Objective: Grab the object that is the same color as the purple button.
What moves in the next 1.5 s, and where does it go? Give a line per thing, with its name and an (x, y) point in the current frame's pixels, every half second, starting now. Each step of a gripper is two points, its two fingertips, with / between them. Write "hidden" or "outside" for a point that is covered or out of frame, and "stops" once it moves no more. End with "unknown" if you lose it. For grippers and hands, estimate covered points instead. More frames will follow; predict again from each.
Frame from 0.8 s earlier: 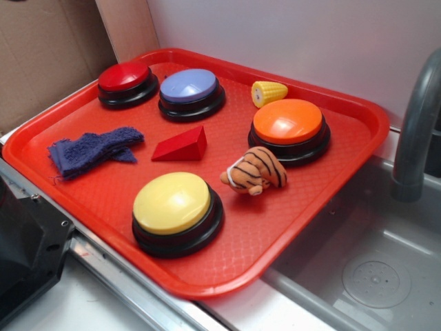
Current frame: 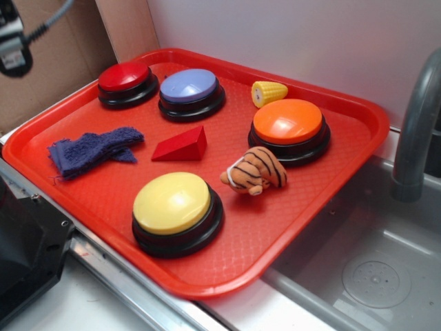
robot's right gripper: (19, 36)/(31, 62) (47, 97)/(52, 128) (81, 130)/(90, 162) (101, 144)/(111, 173)

